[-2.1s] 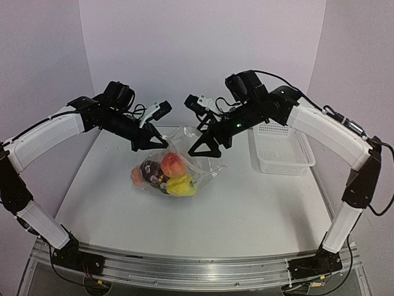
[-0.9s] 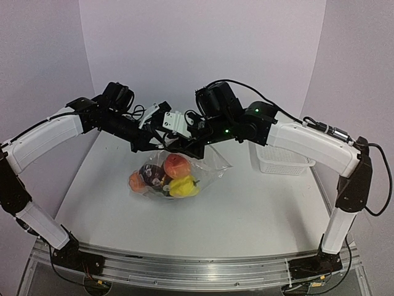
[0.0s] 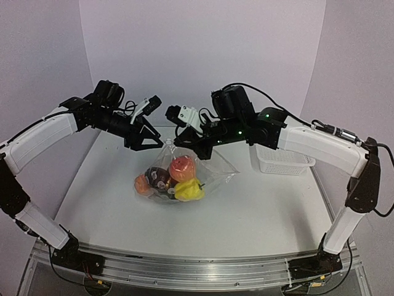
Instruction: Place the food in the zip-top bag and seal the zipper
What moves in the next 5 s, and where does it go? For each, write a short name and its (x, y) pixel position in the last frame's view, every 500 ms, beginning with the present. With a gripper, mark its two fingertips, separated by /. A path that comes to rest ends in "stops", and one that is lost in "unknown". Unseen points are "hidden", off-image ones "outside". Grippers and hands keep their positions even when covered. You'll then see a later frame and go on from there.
clear dotted zip-top bag: (181, 173) (181, 168) (174, 157) (178, 159) (177, 159) (177, 160) (177, 160) (177, 160) (178, 160) (186, 173) (190, 177)
peach: (182, 169) (180, 164) (175, 152) (175, 150) (175, 152) (175, 152) (175, 152) (175, 152) (176, 153) (185, 166) (188, 172)
yellow bell pepper: (188, 189) (190, 184) (182, 176) (180, 178) (180, 178) (180, 178) (180, 178) (180, 178) (180, 180) (191, 190) (197, 195)
small orange pumpkin: (144, 184) (144, 183) (135, 166) (145, 162) (139, 164) (139, 165) (139, 166) (139, 166) (147, 161) (154, 177) (156, 186)
dark purple round fruit: (157, 178) (156, 175) (148, 160) (150, 157) (150, 159) (150, 159) (149, 159) (149, 159) (151, 156) (162, 167) (166, 174)
robot's left gripper: (160, 137)/(163, 145) (161, 126)/(159, 143) (167, 122)/(165, 136) (170, 129)/(170, 129) (170, 131)/(170, 131) (170, 131)/(170, 131) (169, 131)/(169, 131) (169, 131)/(169, 131) (170, 131)/(170, 131) (165, 124)/(164, 134) (166, 123)/(164, 132)
robot's right gripper: (176, 143)/(176, 143) (174, 135)/(174, 135) (173, 118)/(173, 118) (172, 118)/(172, 118) (169, 117)/(174, 104) (155, 129)/(160, 115) (156, 121)/(164, 107) (161, 117)/(161, 117) (170, 121)/(170, 121) (174, 128)/(175, 127) (174, 134)/(174, 134)

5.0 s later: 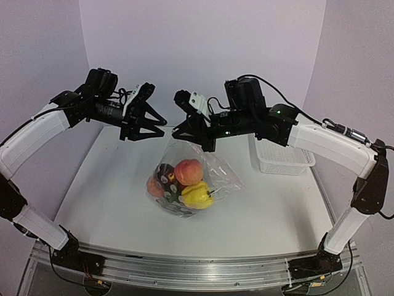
clear dotted zip-top bag: (190, 178) (192, 180) (192, 179) (186, 177) (178, 175) (176, 174) (176, 175) (184, 175) (185, 178) stops
yellow bell pepper: (197, 195) (203, 195) (201, 193) (196, 192) (191, 188) (192, 186) (195, 184) (201, 188) stops
small orange pumpkin: (156, 187) (158, 193) (157, 191) (147, 189) (138, 186) (137, 191) (138, 197) (147, 192) (149, 202) stops
dark purple round fruit: (166, 175) (167, 179) (166, 176) (159, 175) (152, 173) (152, 176) (152, 181) (159, 179) (160, 185) stops
robot's left gripper: (166, 123)/(164, 133) (175, 137)/(173, 144) (177, 137)/(177, 137) (175, 133)/(175, 133) (175, 133)/(175, 133) (172, 126)/(172, 126) (167, 124)/(167, 127) (170, 125)/(166, 138) (181, 131)/(179, 139) (183, 133)/(182, 136) (182, 135)/(181, 138)
robot's right gripper: (174, 134)/(174, 134) (173, 135)/(173, 134) (173, 133)/(173, 133) (177, 129)/(177, 129) (182, 131)/(182, 131) (186, 131)/(186, 130) (185, 132)/(185, 132) (184, 136)/(184, 135) stops

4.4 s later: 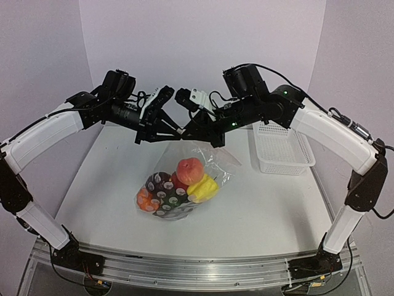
clear dotted zip-top bag: (184, 178) (184, 179) (184, 179) (184, 179) (183, 174) (181, 168) (183, 157) (177, 160) (176, 157) (170, 150) (160, 142)
peach: (190, 171) (189, 172) (189, 173) (189, 173) (187, 169) (185, 161) (182, 153) (175, 154) (173, 150) (166, 139) (151, 134)
yellow bell pepper: (203, 187) (202, 188) (202, 188) (201, 189) (199, 187) (196, 182) (196, 173) (190, 173) (188, 169) (181, 159) (173, 149)
small orange pumpkin: (148, 200) (148, 200) (148, 200) (148, 199) (147, 194) (146, 186) (152, 176) (148, 183) (150, 176) (148, 177) (147, 166)
dark purple round fruit: (159, 184) (159, 184) (159, 184) (159, 183) (157, 178) (155, 170) (158, 162) (152, 165) (154, 160) (149, 155) (144, 148)
robot's left gripper: (183, 133)/(182, 136) (182, 134)/(181, 138) (182, 133)/(180, 139) (181, 135)/(181, 137) (181, 138)/(181, 138) (175, 127)/(175, 127) (164, 118)/(164, 118) (156, 118)/(156, 118) (151, 116)/(151, 116) (146, 106)/(146, 106) (135, 98)/(135, 98)
robot's right gripper: (182, 136)/(182, 136) (183, 137)/(183, 137) (183, 137)/(183, 137) (183, 138)/(183, 137) (186, 138)/(186, 138) (198, 139)/(198, 139) (212, 143)/(212, 143) (226, 152)/(226, 152) (228, 154)/(228, 154) (218, 137)/(218, 137) (189, 126)/(189, 126)

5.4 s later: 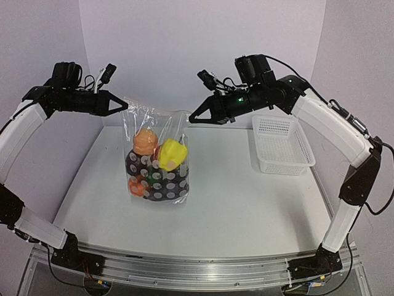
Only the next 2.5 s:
clear dotted zip-top bag: (156, 151) (174, 167) (181, 173) stops
peach: (145, 142) (163, 153) (169, 158) stops
yellow bell pepper: (172, 154) (188, 158) (195, 158) stops
small orange pumpkin: (139, 186) (156, 195) (164, 195) stops
dark purple round fruit: (136, 162) (155, 171) (164, 173) stops
robot's left gripper: (127, 106)/(127, 106) (153, 141)/(153, 141) (156, 138)/(156, 138) (151, 120)/(160, 121) (117, 129)/(131, 134) (90, 167)/(110, 168)
robot's right gripper: (192, 119)/(192, 119) (208, 148)/(208, 148) (210, 137)/(212, 139) (213, 134)/(225, 139) (258, 127)/(276, 127) (287, 188)/(305, 185)

